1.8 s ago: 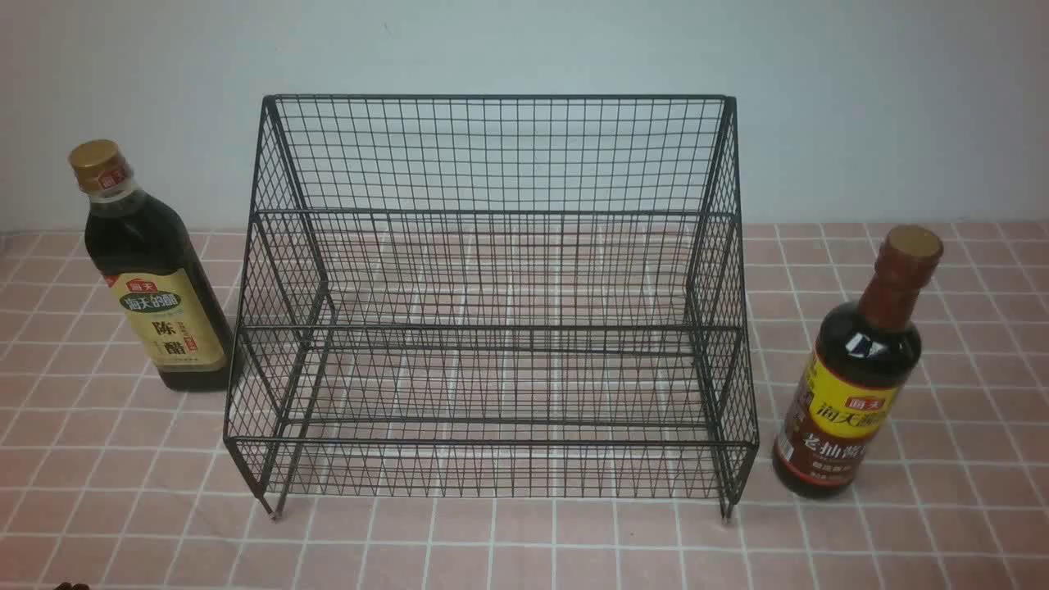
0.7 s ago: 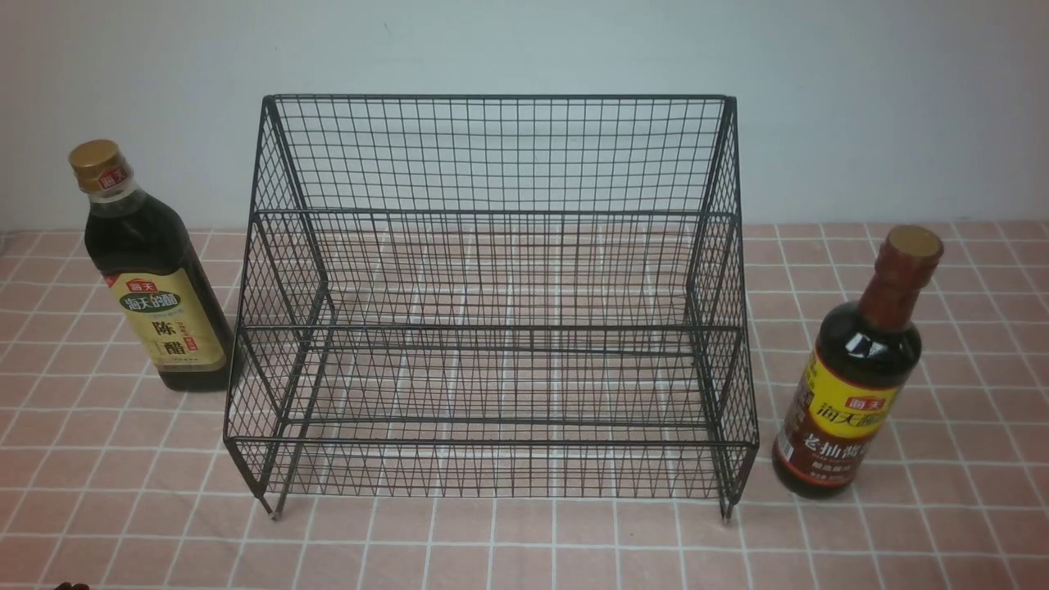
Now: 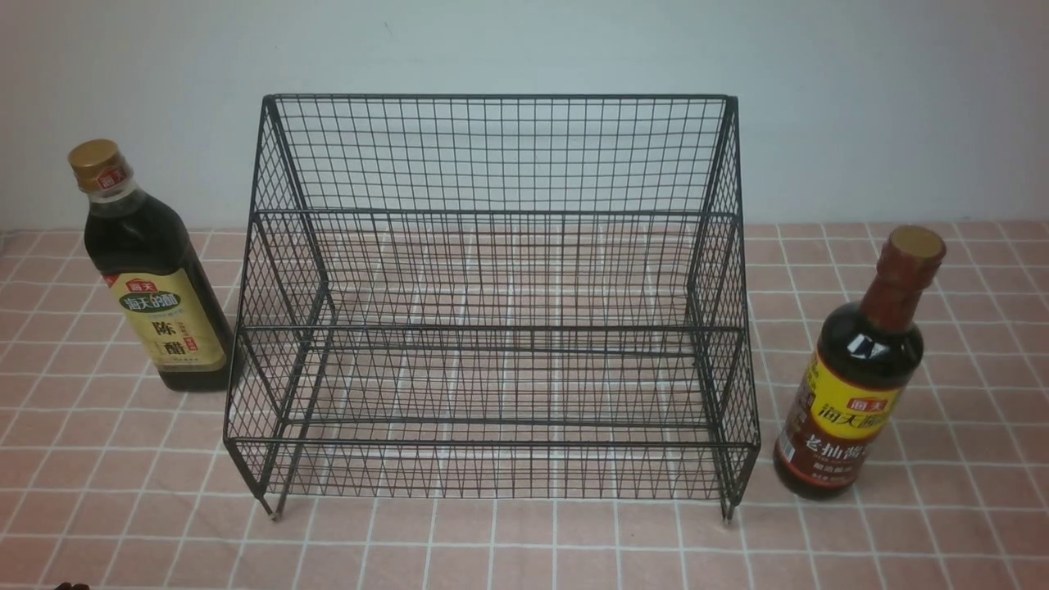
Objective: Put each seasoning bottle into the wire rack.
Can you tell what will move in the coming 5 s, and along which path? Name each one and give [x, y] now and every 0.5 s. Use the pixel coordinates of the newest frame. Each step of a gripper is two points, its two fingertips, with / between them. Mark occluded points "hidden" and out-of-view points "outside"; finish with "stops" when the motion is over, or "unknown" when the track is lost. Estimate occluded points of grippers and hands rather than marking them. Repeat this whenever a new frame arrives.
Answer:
soy sauce bottle with red neck: [854, 369] [854, 369] [854, 369] [854, 369] [854, 369] [874, 351] [850, 233] [826, 115] [762, 150] [698, 186] [665, 247]
robot's right gripper: outside outside [948, 151]/[983, 146] [814, 236]/[884, 216] [835, 299]/[893, 281] [869, 244]/[903, 229] outside outside outside [659, 14]/[689, 4] [641, 137]/[665, 123]

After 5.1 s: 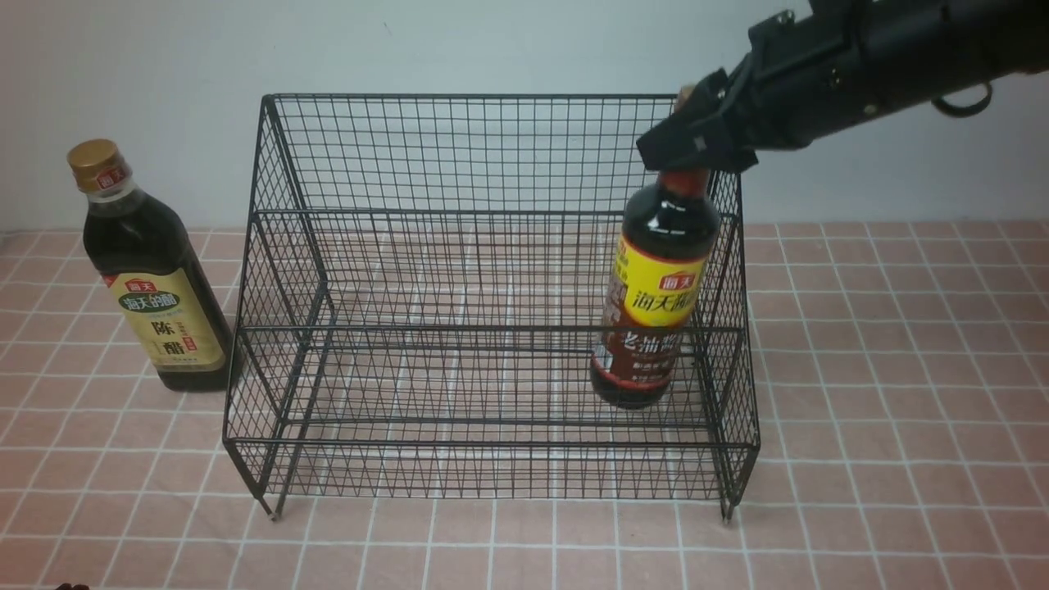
soy sauce bottle with red neck: [661, 261] [649, 274] [643, 275] [616, 278] stops
robot's right gripper: [638, 155]/[662, 143] [639, 172]/[664, 162] [623, 148]/[657, 143] [567, 147]/[603, 139] [584, 72]/[624, 66] outside outside outside outside outside outside

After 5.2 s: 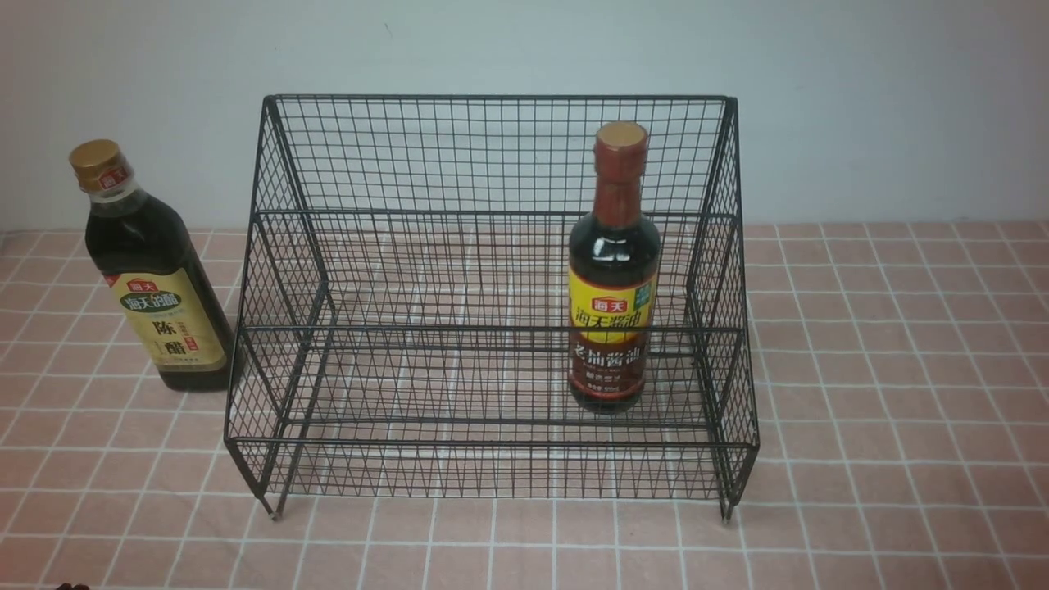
vinegar bottle with gold cap: [152, 275] [152, 275] [152, 275] [152, 275] [153, 275] [153, 275] [154, 275] [135, 242] [87, 158] [90, 28] [278, 13]
robot's left gripper: outside outside outside outside outside [3, 117]/[92, 105] [57, 131]/[147, 121] [101, 166]/[150, 160] [59, 71]/[111, 72] outside outside

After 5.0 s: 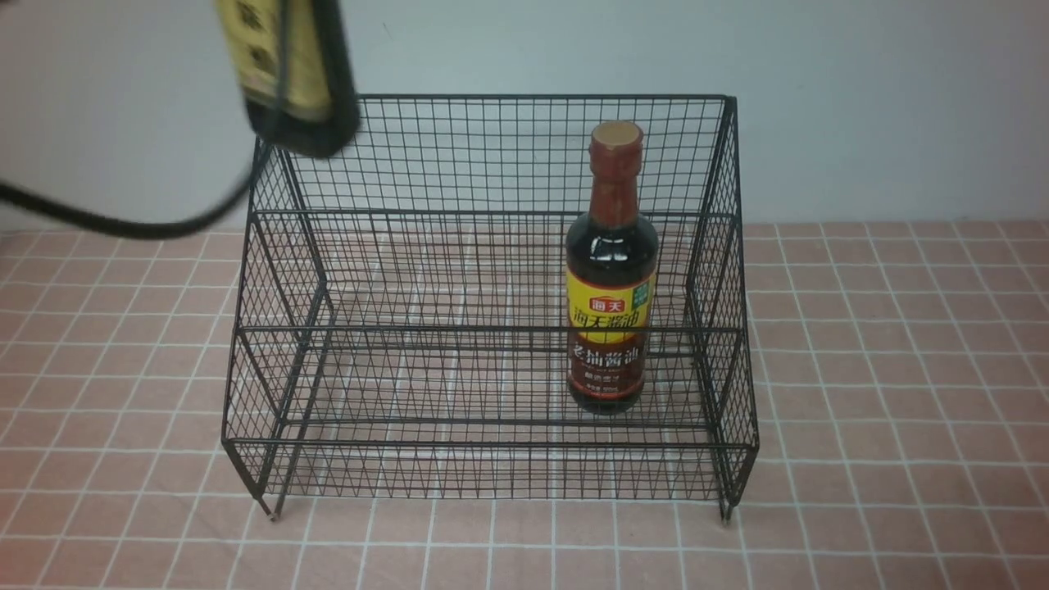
vinegar bottle with gold cap: [275, 10] [317, 53] [341, 93] [358, 133] [382, 177] [394, 193] stops
robot's left gripper: outside outside outside outside [384, 47]/[424, 53] [379, 57]/[419, 58] outside outside outside outside outside

